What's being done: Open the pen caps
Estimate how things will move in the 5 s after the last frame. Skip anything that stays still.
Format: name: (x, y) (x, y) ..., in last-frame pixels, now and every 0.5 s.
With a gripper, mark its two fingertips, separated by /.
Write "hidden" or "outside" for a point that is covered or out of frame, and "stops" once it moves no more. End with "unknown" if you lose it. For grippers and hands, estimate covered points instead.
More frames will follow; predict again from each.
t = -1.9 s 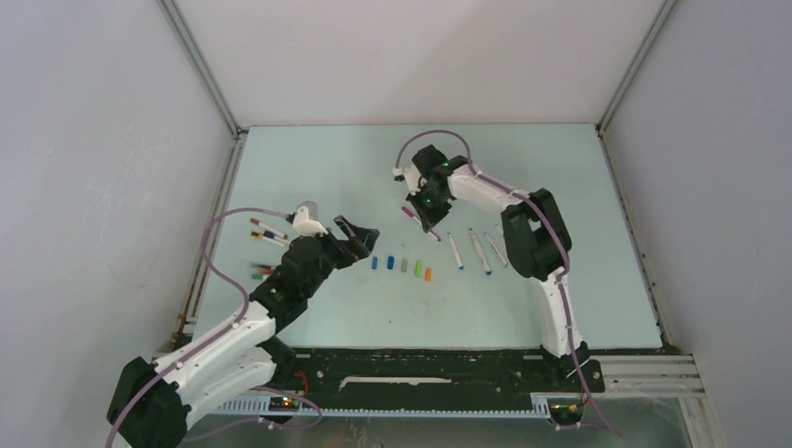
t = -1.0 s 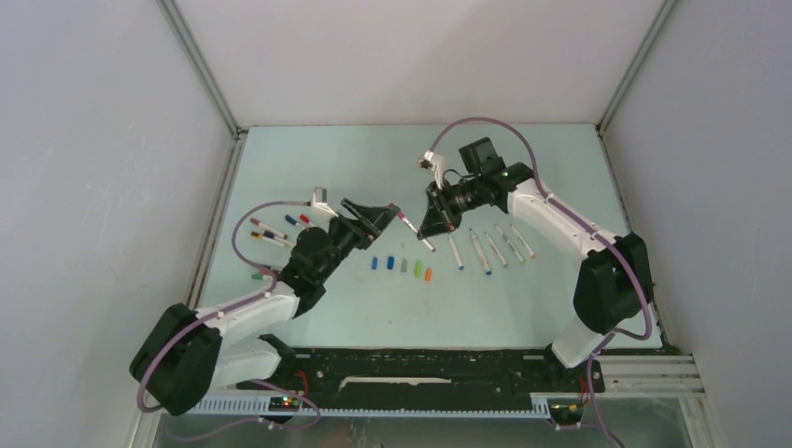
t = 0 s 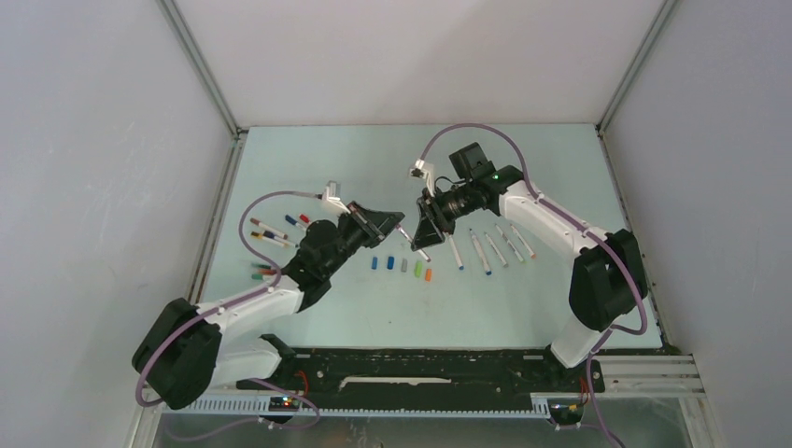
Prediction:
white pen with magenta tip: (412, 241) (419, 246) (418, 244) (410, 242) (437, 239) (482, 234) (528, 229) (543, 234) stops
robot's left gripper: (401, 214)/(401, 214) (412, 218)/(413, 218) (409, 214)/(409, 213) (402, 212)/(402, 212) (344, 176)/(344, 176) (375, 210)/(376, 209) (428, 250)/(429, 250) (438, 266)/(438, 266) (439, 276)/(440, 276) (442, 279)/(443, 279) (439, 281)/(445, 282)
robot's right gripper: (412, 247)/(415, 240) (412, 248)/(414, 241) (411, 245)/(411, 245) (407, 245)/(407, 245) (410, 257)/(410, 257) (493, 209)/(493, 209) (543, 219)/(543, 219) (541, 235)/(541, 235) (537, 238)/(540, 237) stops

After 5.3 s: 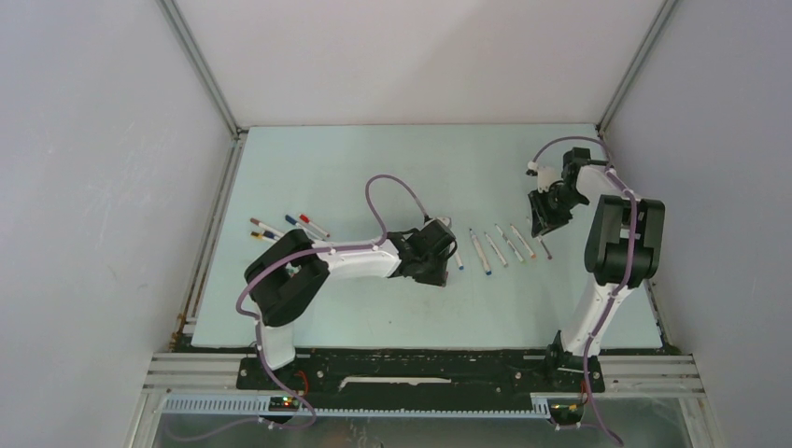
robot's left gripper: (437, 281)/(445, 282) (424, 238)/(443, 241) (324, 214)/(357, 206) (310, 231)/(337, 214) (316, 234)/(332, 222) (311, 225)/(322, 216) (313, 226)/(323, 218) (314, 230)/(322, 225) (314, 227)/(322, 222) (317, 225)/(320, 223) (328, 220)/(329, 220)
robot's right gripper: (534, 235)/(540, 233) (527, 210)/(533, 207) (507, 219)/(524, 206) stops

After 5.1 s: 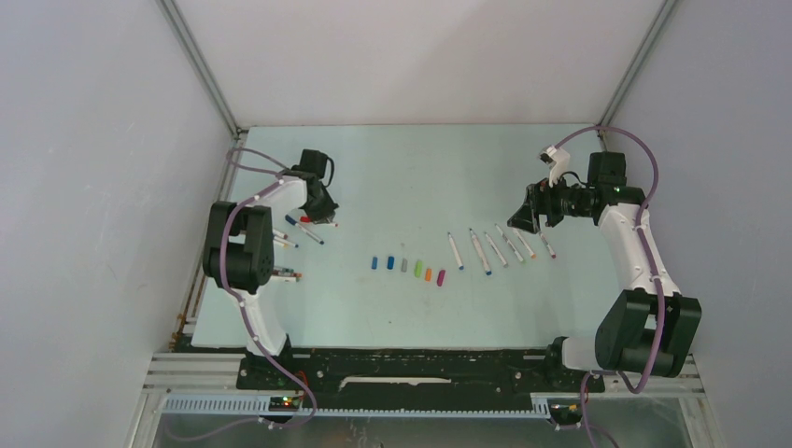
white pen with red tip: (322, 223) (322, 223) (321, 224) (322, 221) (325, 221) (356, 220) (417, 218) (440, 220) (450, 222) (458, 224) (459, 232)
red pen cap: (306, 219) (304, 219) (304, 219) hidden hidden (349, 203) (413, 199) (436, 200) (446, 202) (454, 205) (455, 215)
robot's left gripper: (329, 220)/(329, 220) (322, 222)/(328, 218) (321, 221)/(326, 217) (322, 225)/(324, 224) (326, 226)/(327, 225) (346, 214)/(347, 214) (423, 216)/(424, 216) (454, 225)/(455, 225) (460, 229)/(461, 229) (461, 228)/(462, 229) (416, 204)/(435, 219)
robot's right gripper: (509, 221)/(526, 210) (509, 221)/(526, 210) (510, 221)/(527, 210) (512, 220)/(529, 208) (513, 220)/(529, 208) (491, 242)/(500, 217) (453, 239)/(460, 221) (449, 223)/(455, 214) (451, 218)/(454, 214) (450, 218)/(450, 218) (454, 233)/(454, 233)

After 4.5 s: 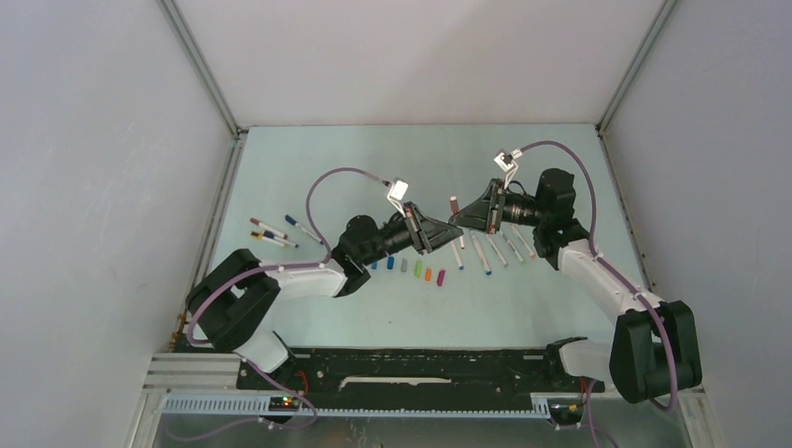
white pen with red tip: (458, 224) (459, 232) (460, 241) (462, 248) (462, 248) (463, 248) (461, 246) (462, 242) (464, 240) (462, 238) (468, 234)
red pen cap: (454, 205) (455, 216) (455, 226) (455, 234) (455, 235) (455, 235) hidden (449, 225) (453, 225) (416, 181) (372, 161)
robot's left gripper: (459, 228)/(462, 230) (412, 204)/(431, 218) (432, 222)/(447, 236) (448, 225)/(457, 233) (456, 220)/(463, 225) (465, 225)/(467, 227) (462, 220)/(462, 220) (457, 209)/(457, 209) (461, 209)/(461, 209) (453, 200)/(454, 200) (366, 126)/(367, 126)
robot's right gripper: (450, 218)/(450, 218) (454, 235)/(454, 235) (454, 246)/(454, 246) (454, 247)/(454, 247) (453, 247)/(453, 247) (453, 247)/(453, 247) (451, 244)/(451, 243) (450, 250)/(449, 245) (451, 249)/(450, 243) (446, 237)/(446, 236) (448, 246)/(448, 246)

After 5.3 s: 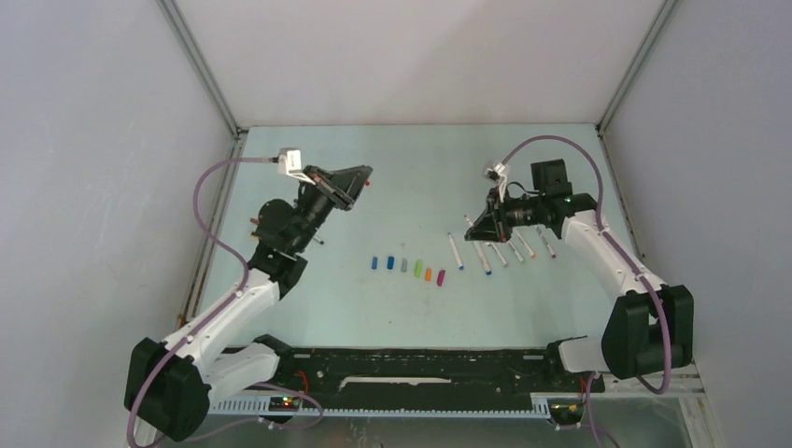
white pen with red tip: (476, 230) (473, 203) (457, 205) (440, 206) (436, 208) stops
red pen cap: (366, 183) (371, 215) (370, 220) (368, 225) stops
robot's left gripper: (368, 166)/(368, 166) (375, 208)/(376, 208) (374, 220)/(375, 220) (370, 225)/(371, 224) (367, 227)/(372, 226) (363, 217)/(379, 216) (322, 191)/(352, 185) (306, 236)/(330, 222) (313, 233)/(325, 225) stops
robot's right gripper: (465, 235)/(465, 235) (460, 210)/(461, 210) (439, 200)/(439, 200) (435, 212)/(438, 212) (435, 211)/(440, 210) (439, 199)/(447, 195) (462, 222)/(467, 211) (487, 230)/(492, 220) stops

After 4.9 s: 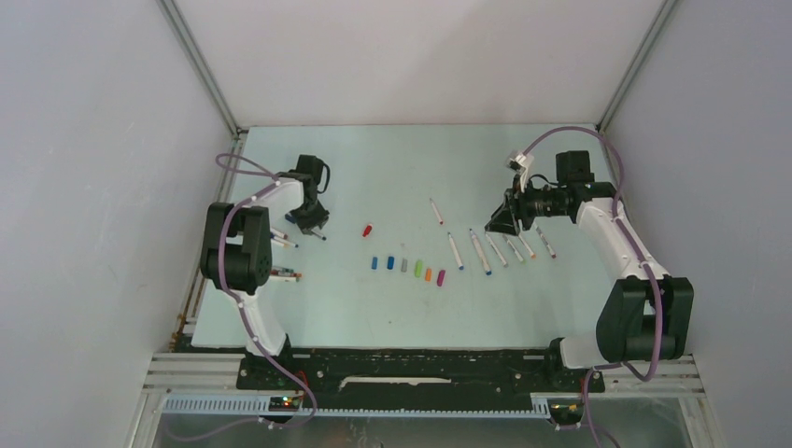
white pen with blue cap: (306, 226) (308, 228) (308, 226) (309, 222) (310, 218) (334, 214) (364, 210) (394, 207) (402, 204) stops
robot's left gripper: (310, 232)/(318, 227) (311, 229)/(319, 223) (311, 233)/(319, 227) (314, 230)/(317, 227) (316, 225)/(316, 225) (315, 221)/(315, 221) (349, 220)/(349, 220) (396, 219)/(396, 219) (403, 216)/(403, 216) stops
robot's right gripper: (486, 227)/(491, 218) (486, 226)/(491, 217) (489, 224)/(495, 216) (491, 223)/(497, 214) (492, 222)/(497, 213) (461, 235)/(464, 225) (416, 218)/(419, 211) (396, 192)/(399, 189) (394, 196)/(398, 193) (394, 196)/(396, 193) (397, 193)/(405, 192)

